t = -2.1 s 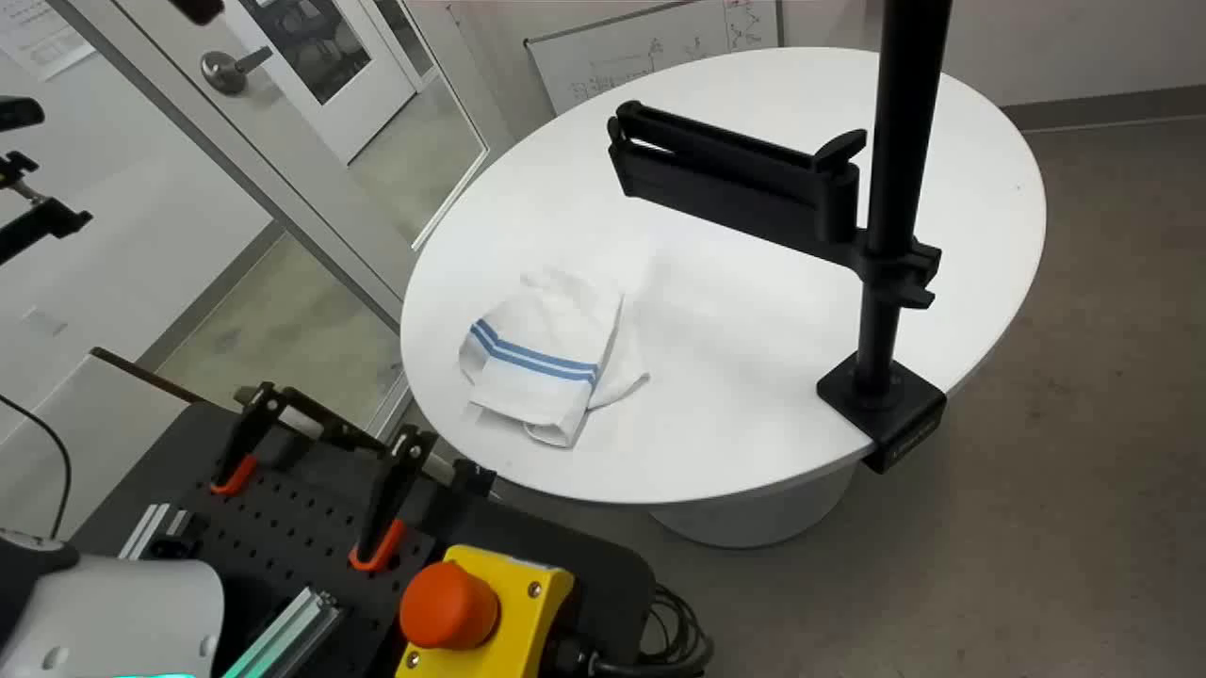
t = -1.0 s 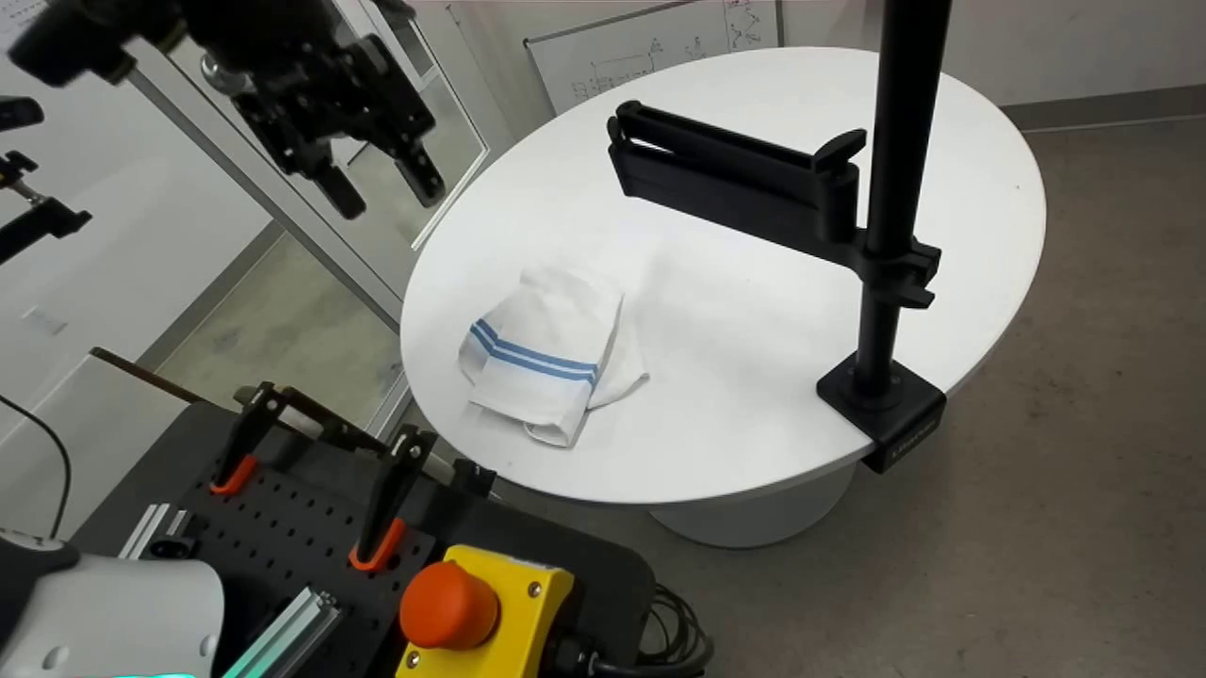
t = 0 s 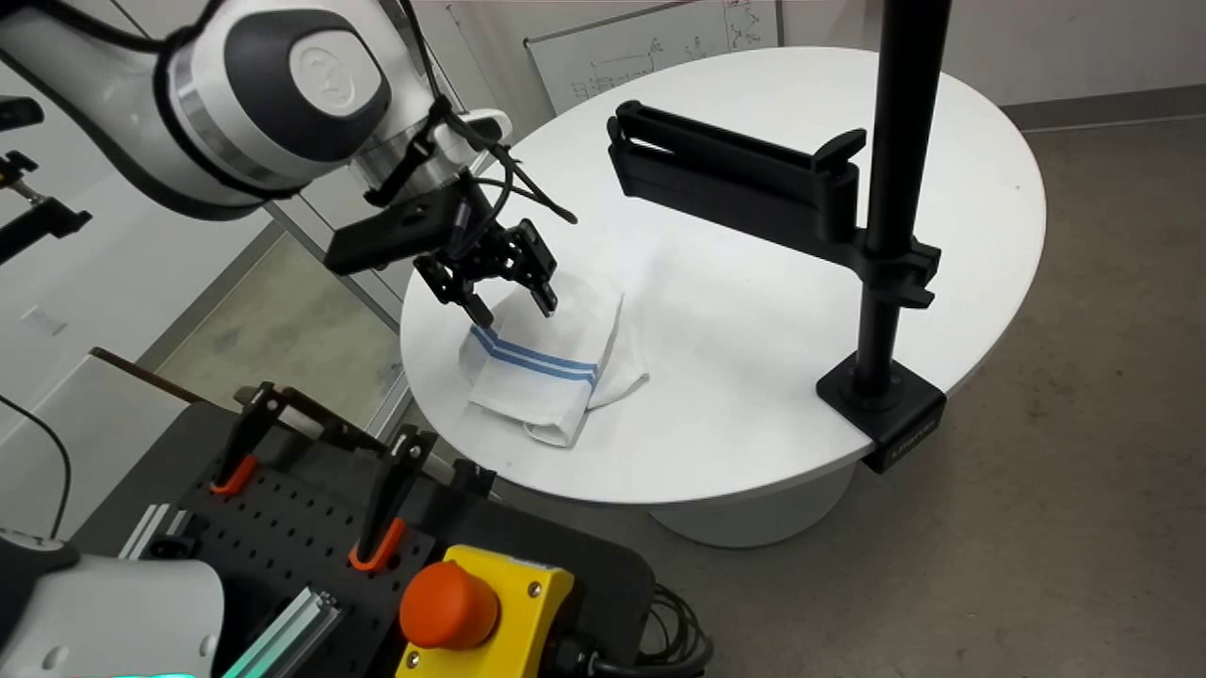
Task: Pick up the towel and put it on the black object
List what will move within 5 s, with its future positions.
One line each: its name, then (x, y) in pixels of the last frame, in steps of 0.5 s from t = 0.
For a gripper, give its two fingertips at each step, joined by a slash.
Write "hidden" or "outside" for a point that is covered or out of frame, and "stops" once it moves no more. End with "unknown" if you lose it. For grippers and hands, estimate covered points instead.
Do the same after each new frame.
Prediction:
white towel with blue stripes: (550, 356) (550, 356) (550, 356) (550, 356) (551, 356) (553, 355) (558, 350) (557, 345) (546, 326) (557, 312) (570, 281)
gripper: (550, 311)/(491, 323) (547, 329)/(495, 339) (554, 332)/(503, 341) (548, 328)/(500, 337) (535, 335)/(518, 338) (528, 337)/(527, 337) (539, 319)/(538, 319) (529, 277)/(528, 277) (503, 230)/(502, 230) (522, 186)/(521, 186) (517, 163)/(516, 163)

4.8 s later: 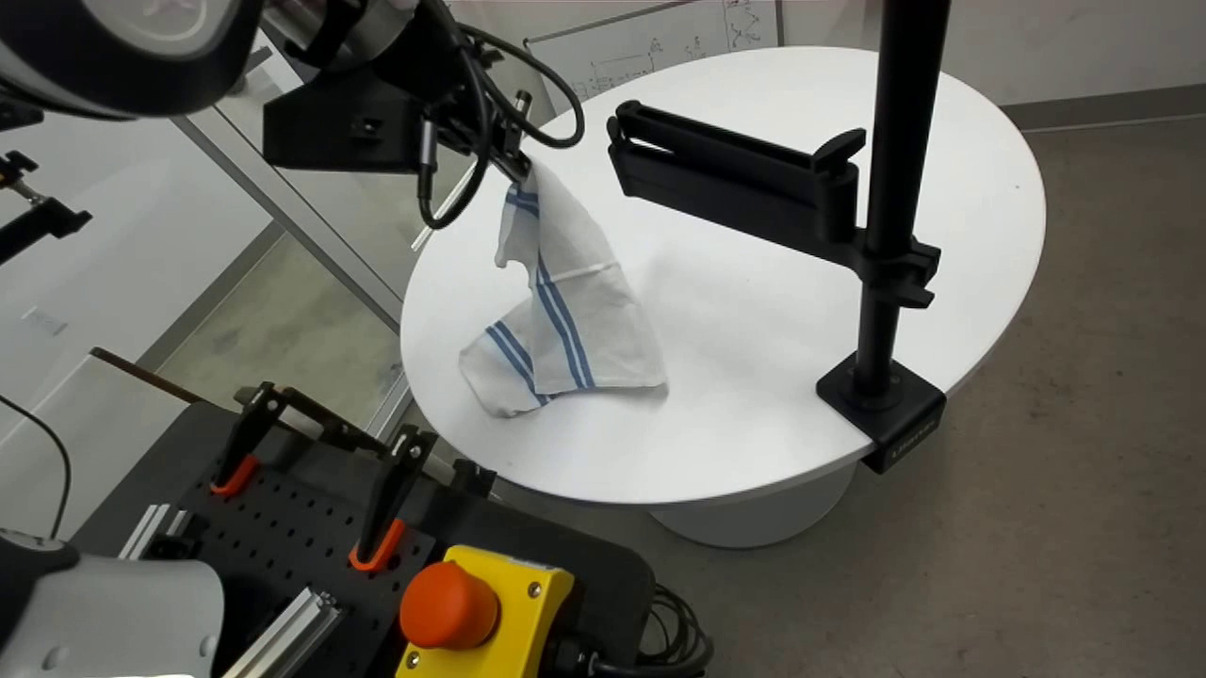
white towel with blue stripes: (563, 303) (579, 249) (594, 194) (614, 149) (649, 139) (685, 129) (696, 164) (690, 215) stops
gripper: (523, 173)/(522, 173) (509, 151)/(507, 151) (538, 23)/(537, 24) outside outside outside outside outside outside outside outside

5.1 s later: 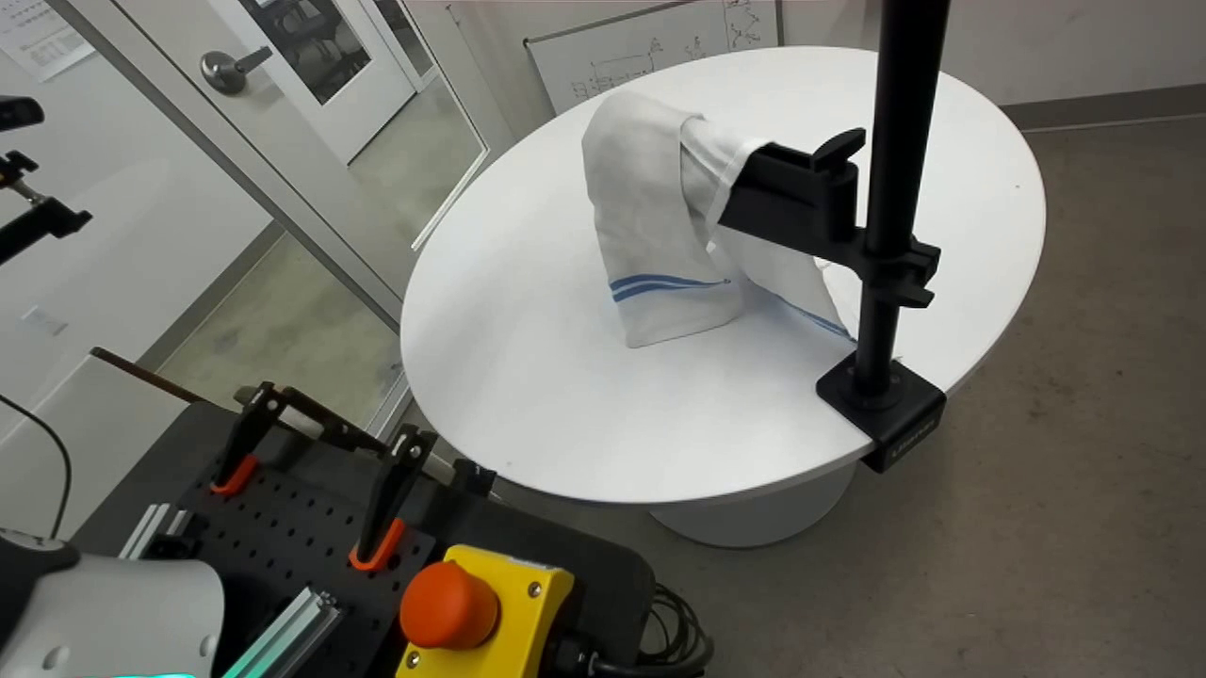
white towel with blue stripes: (690, 222) (690, 222) (690, 222) (690, 222) (690, 222) (690, 222) (686, 217) (654, 185) (616, 142) (581, 126) (528, 113)
gripper: outside outside/(580, 6) (658, 49)/(580, 68) (657, 87)/(580, 103) (646, 121)/(608, 128) (628, 124)/(626, 125) (626, 111)/(624, 111) (607, 45)/(604, 46) outside outside outside

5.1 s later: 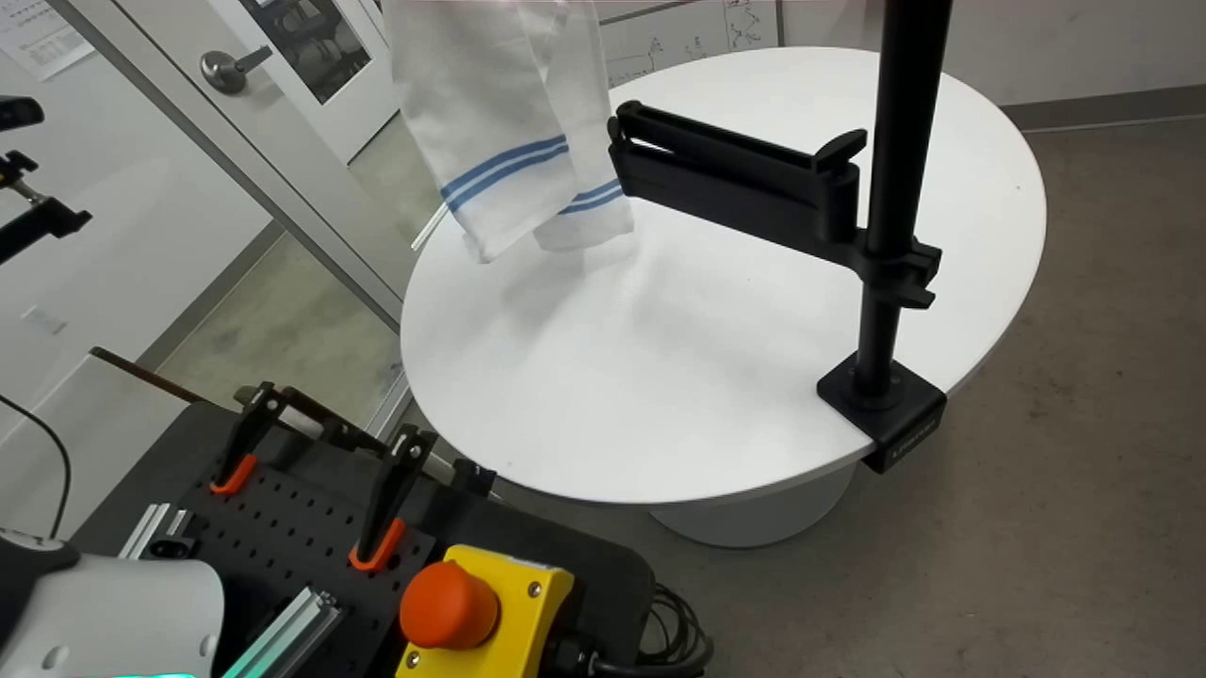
white towel with blue stripes: (513, 109) (488, 161) (494, 232) (502, 259) (516, 276) (524, 288) (529, 299) stops
gripper: outside (367, 8)/(364, 9) (403, 114)/(401, 115) (429, 150)/(427, 151) (469, 165)/(467, 166) (507, 207)/(505, 207) (520, 217)/(502, 225) (532, 202)/(482, 224) (519, 213)/(460, 235) (517, 216)/(457, 238) (509, 192)/(453, 213)

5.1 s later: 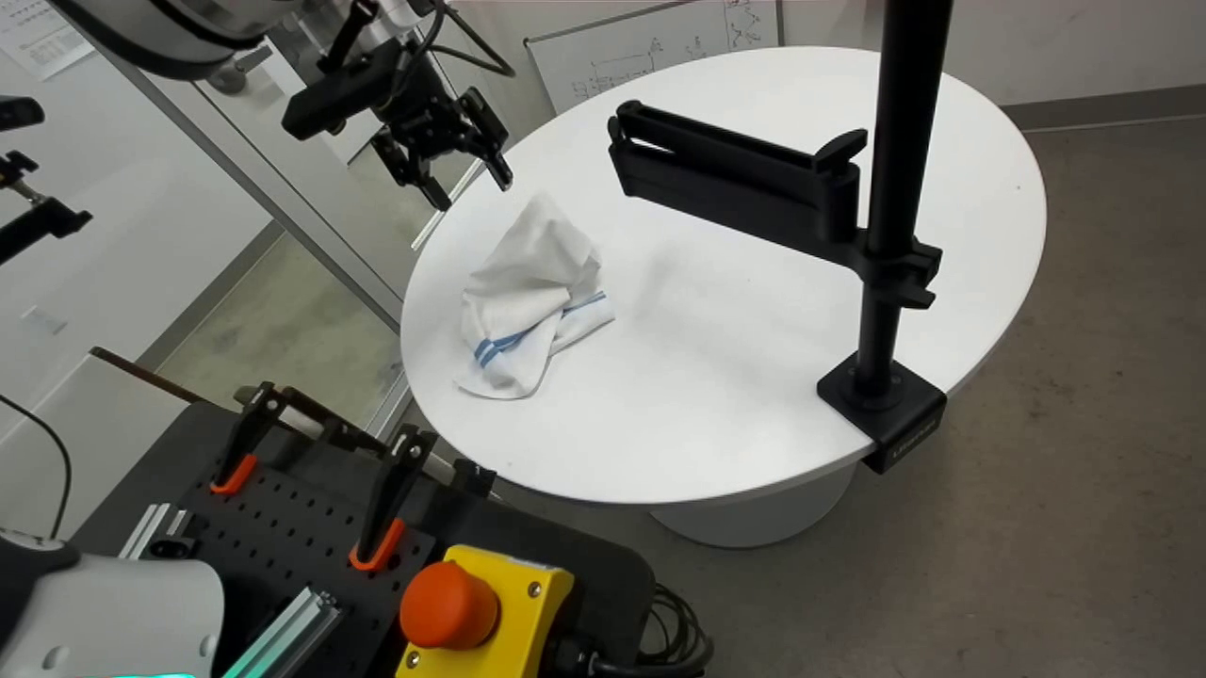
white towel with blue stripes: (531, 303) (531, 303) (531, 303) (531, 303) (531, 305) (531, 304) (536, 263) (540, 199) (544, 128) (578, 80) (648, 43)
gripper: (507, 188)/(451, 208) (508, 198)/(454, 213) (520, 212)/(470, 222) (529, 240)/(485, 247) (533, 251)/(509, 254) (525, 250)/(523, 250) (519, 205)/(517, 206) (500, 128)/(498, 129) (501, 45)/(499, 46) outside outside

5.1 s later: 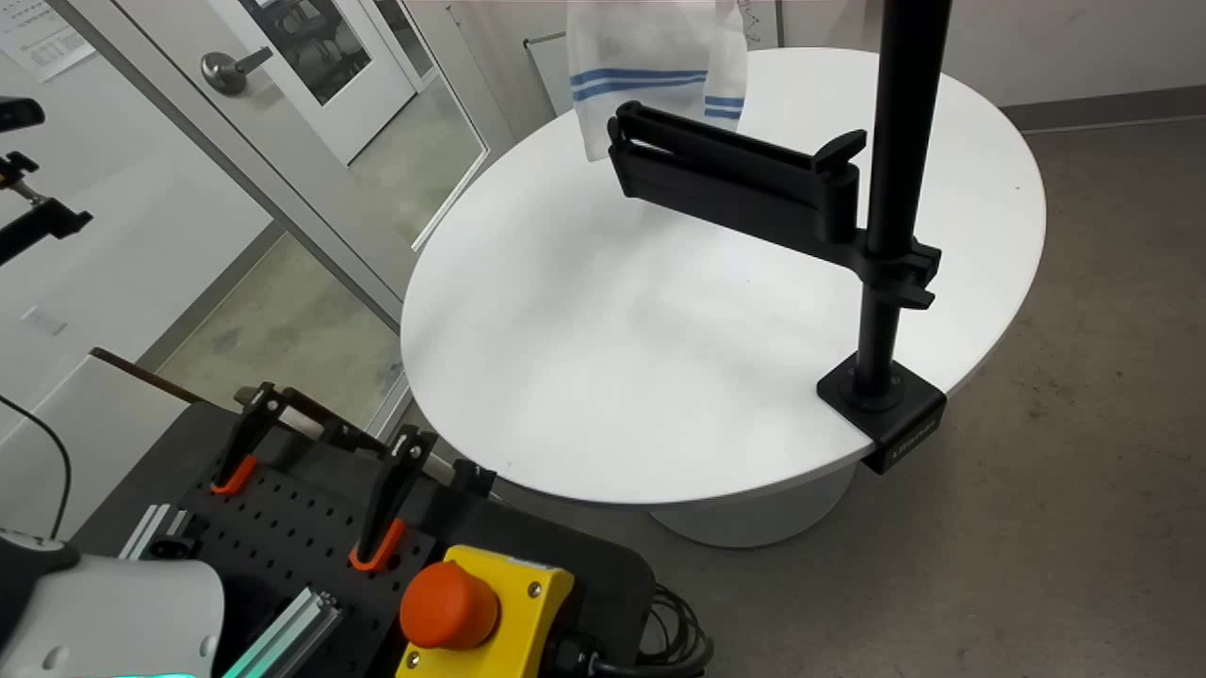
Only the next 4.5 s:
white towel with blue stripes: (658, 38) (691, 53) (725, 67) (721, 98) (686, 112) (670, 110) (666, 124) (662, 137) (662, 136) (669, 160)
gripper: outside outside outside outside (582, 70)/(579, 71) (569, 96)/(566, 97) (554, 150)/(552, 152) (553, 203)/(528, 222) (562, 183)/(497, 230) (542, 199)/(471, 255)

